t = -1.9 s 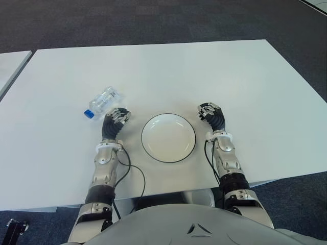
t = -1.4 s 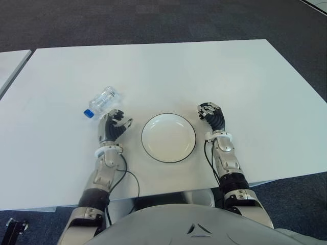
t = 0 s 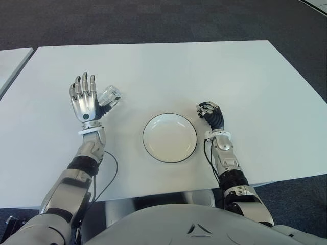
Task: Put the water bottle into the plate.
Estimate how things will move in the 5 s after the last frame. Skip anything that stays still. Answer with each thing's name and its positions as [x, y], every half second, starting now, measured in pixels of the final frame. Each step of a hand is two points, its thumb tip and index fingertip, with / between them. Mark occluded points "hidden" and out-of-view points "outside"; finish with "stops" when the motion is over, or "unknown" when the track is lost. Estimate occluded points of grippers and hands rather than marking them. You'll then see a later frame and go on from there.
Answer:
clear water bottle with blue cap: [103, 102] [104, 102] [104, 102] [104, 102] [105, 102] [105, 102] [104, 103] [105, 103] [106, 102] [109, 98] [117, 88]
left robot hand: [119, 98]/[93, 76] [121, 100]/[97, 80] [122, 102]/[102, 84] [124, 105]/[106, 88] [122, 105]/[107, 90] [121, 106]/[107, 92] [120, 107]/[105, 93] [120, 107]/[104, 94] [121, 106]/[105, 93] [124, 104]/[110, 90] [133, 95]/[120, 77]

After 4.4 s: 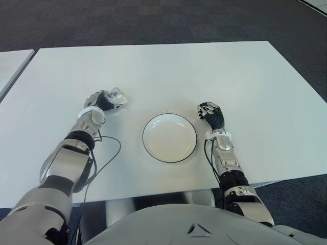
clear water bottle with blue cap: [108, 101] [115, 90] [123, 79] [135, 88] [143, 103] [152, 120] [160, 137] [160, 134] stops
left robot hand: [123, 106]/[108, 93] [131, 97]/[118, 80] [139, 88]/[128, 67] [150, 100]/[142, 76] [156, 117]/[152, 92] [160, 135]/[162, 110] [165, 153]/[173, 129] [167, 149]/[173, 126] [166, 149]/[175, 125] [166, 149]/[180, 121] [169, 145]/[182, 116]

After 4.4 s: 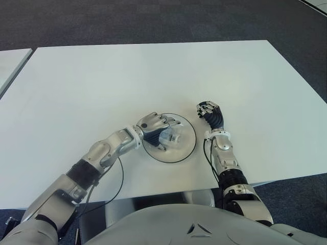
left robot hand: [165, 150]/[180, 122] [168, 146]/[181, 117] [171, 142]/[183, 112] [174, 138]/[182, 107] [173, 133]/[173, 102] [173, 129]/[163, 96] [155, 110]/[127, 77] [134, 108]/[106, 85] [119, 112]/[95, 95] [119, 112]/[101, 100] [119, 113]/[107, 106]

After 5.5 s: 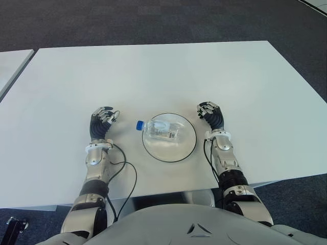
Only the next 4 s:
left robot hand: [119, 111]/[112, 109] [120, 107]/[114, 112] [121, 105]/[118, 112] [120, 105]/[119, 112] [120, 105]/[119, 113] [121, 105]/[120, 113] [125, 107]/[123, 114] [126, 109]/[124, 116] [130, 112]/[123, 121]

